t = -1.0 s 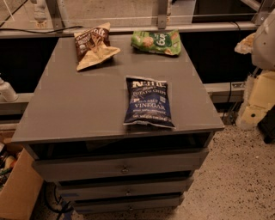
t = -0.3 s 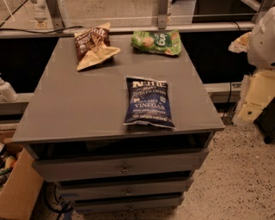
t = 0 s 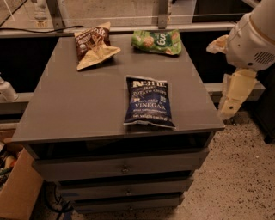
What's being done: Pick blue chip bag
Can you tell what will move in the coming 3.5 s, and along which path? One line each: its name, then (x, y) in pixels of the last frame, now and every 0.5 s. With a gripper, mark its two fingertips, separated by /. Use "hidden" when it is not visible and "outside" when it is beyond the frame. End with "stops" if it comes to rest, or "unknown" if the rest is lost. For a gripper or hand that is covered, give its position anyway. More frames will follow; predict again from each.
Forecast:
blue chip bag: (149, 103) (149, 103) (149, 103) (146, 101) (143, 99) (138, 96) (134, 92) (135, 75)
robot gripper: (207, 50)/(223, 118) (178, 55)/(201, 114) (154, 64)/(186, 120) (140, 77)/(171, 123) (135, 84)/(161, 121) (135, 87)/(153, 115) (135, 90)/(145, 109) (140, 64)/(146, 83)

